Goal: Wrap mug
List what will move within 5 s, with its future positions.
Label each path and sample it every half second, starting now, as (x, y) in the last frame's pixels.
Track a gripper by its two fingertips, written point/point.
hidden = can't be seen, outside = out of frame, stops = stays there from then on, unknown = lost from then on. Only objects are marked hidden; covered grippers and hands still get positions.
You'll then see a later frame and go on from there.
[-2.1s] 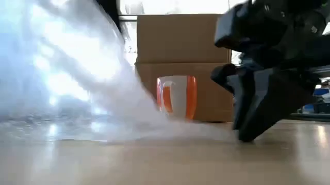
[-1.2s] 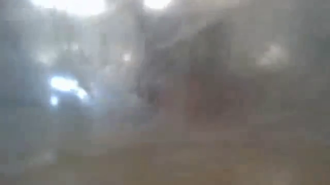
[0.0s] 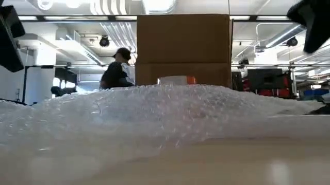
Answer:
orange and white striped mug: (176, 100) (176, 100) (176, 100) (176, 100) hidden hidden hidden (176, 100) (176, 100) (179, 97) (181, 94)
bubble wrap sheet: (155, 118) (155, 118) (155, 117) (170, 100) (186, 110) (179, 122) (172, 134) (165, 146) stops
left gripper: (22, 70)/(14, 68) (52, 87)/(45, 83) (86, 90)/(78, 89) (86, 59)/(32, 50) (88, 62)/(37, 50) (67, 84)/(29, 75) (47, 106)/(21, 101) (27, 128)/(13, 126) (67, 90)/(21, 81) (81, 74)/(31, 67) (88, 64)/(41, 62)
right gripper: (308, 52)/(289, 15) (284, 114)/(268, 105) (264, 107)/(258, 105) (276, 42)/(272, 39) outside outside outside (315, 67)/(300, 59) (306, 63)/(291, 56) (266, 73)/(254, 64) (218, 85)/(211, 76)

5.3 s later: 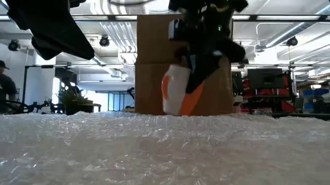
orange and white striped mug: (183, 92) (193, 55) (199, 70) (194, 85) (187, 86) (178, 87) stops
bubble wrap sheet: (165, 148) (165, 148) (165, 148) (165, 148) (165, 148) (165, 148) (165, 148) (178, 135) (193, 116) (192, 114) (191, 113)
left gripper: (92, 58)/(46, 59) (97, 57)/(50, 59) (101, 55)/(53, 59) (102, 55)/(54, 59) (103, 55)/(55, 59) (105, 55)/(56, 60) (107, 64)/(58, 65) (114, 63)/(64, 65) (120, 56)/(67, 63) (141, 54)/(92, 63) (162, 51)/(117, 64)
right gripper: (189, 92)/(185, 82) (208, 54)/(200, 42) (223, 70)/(211, 56) (240, 64)/(222, 55) (275, 53)/(257, 42) (313, 59)/(303, 36) outside outside outside outside outside

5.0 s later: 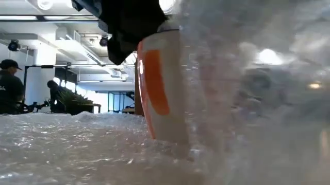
bubble wrap sheet: (191, 113) (183, 112) (175, 110) (160, 110) (159, 109) (150, 112) (141, 114) (138, 108) (133, 95) (132, 89) (134, 88)
left gripper: (162, 51)/(117, 64) (159, 54)/(115, 66) (155, 58)/(114, 67) (157, 56)/(116, 66) (163, 36)/(118, 48) (160, 41)/(117, 52) (154, 60)/(114, 68) (156, 51)/(116, 60) (160, 24)/(119, 36) (161, 27)/(120, 38) (158, 49)/(119, 59)
right gripper: outside outside outside outside outside outside (205, 27)/(198, 21) (200, 30)/(193, 23) (205, 40)/(197, 33) (207, 41)/(199, 35) (209, 37)/(201, 31)

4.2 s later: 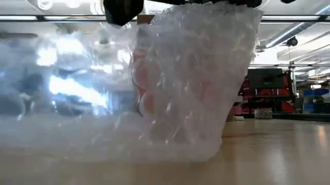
orange and white striped mug: (179, 86) (179, 86) (180, 86) (180, 86) (184, 86) (185, 86) (187, 86) (193, 86) (198, 86) (203, 85) (204, 85)
bubble wrap sheet: (131, 90) (133, 89) (134, 88) (134, 90) (129, 91) (128, 90) (128, 88) (131, 86) (134, 82) (140, 76) (144, 76)
left gripper: (162, 13)/(120, 26) (160, 36)/(119, 46) (158, 54)/(119, 63) (159, 54)/(120, 62) (160, 51)/(120, 59) (158, 47)/(125, 55) (160, 49)/(127, 58) (163, 52)/(128, 61) (165, 51)/(126, 60) (168, 36)/(124, 45) (173, 44)/(131, 52)
right gripper: (206, 44)/(199, 37) (208, 39)/(200, 33) (209, 37)/(201, 31) (211, 41)/(203, 35) (214, 46)/(206, 40) (214, 46)/(206, 40) (216, 43)/(208, 37) (218, 33)/(210, 28) (226, 33)/(217, 27) (245, 28)/(235, 23) (253, 26)/(242, 21)

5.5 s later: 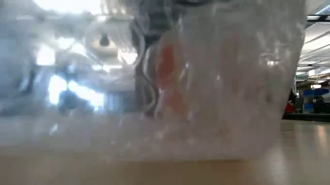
orange and white striped mug: (203, 85) (204, 85) (204, 85) (204, 85) (199, 85) (208, 85) (216, 85) stops
bubble wrap sheet: (148, 78) (152, 81) (156, 83) (154, 81) (143, 80) (156, 82) (162, 81) (165, 87) (158, 86) (144, 76) (137, 73)
left gripper: (175, 44)/(147, 54) (174, 45)/(144, 55) (173, 46)/(140, 55) (173, 46)/(144, 57) (165, 51)/(135, 62) (174, 39)/(135, 47) (179, 38)/(138, 46) (180, 47)/(138, 56) (179, 50)/(135, 59) (176, 47)/(133, 55) (174, 47)/(130, 53)
right gripper: (247, 18)/(237, 13) (254, 18)/(244, 13) (260, 18)/(250, 13) (255, 15)/(245, 10) (235, 18)/(224, 13) (247, 29)/(235, 22) (253, 36)/(240, 29) (240, 40)/(229, 32) (229, 41)/(219, 34) (224, 41)/(214, 35) (217, 35)/(208, 29)

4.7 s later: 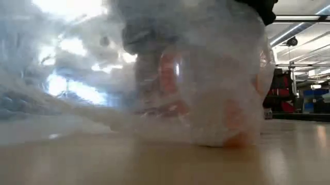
bubble wrap sheet: (138, 72) (137, 73) (133, 74) (135, 76) (137, 75) (139, 79) (140, 80) (141, 80) (140, 77) (151, 64) (168, 58)
left gripper: (175, 46)/(132, 53) (173, 47)/(129, 53) (168, 47)/(125, 53) (166, 46)/(124, 51) (170, 46)/(127, 52) (166, 42)/(126, 46) (134, 31)/(102, 32) (66, 58)/(34, 66) (57, 58)/(27, 72) (70, 41)/(57, 46) outside
right gripper: (222, 41)/(212, 35) (214, 31)/(205, 25) (209, 26)/(201, 21) (215, 28)/(207, 23) (235, 27)/(219, 19) (258, 25)/(232, 16) (271, 49)/(248, 32) (292, 87)/(275, 56) (273, 92)/(262, 66) (267, 99)/(259, 75) (265, 100)/(258, 78)

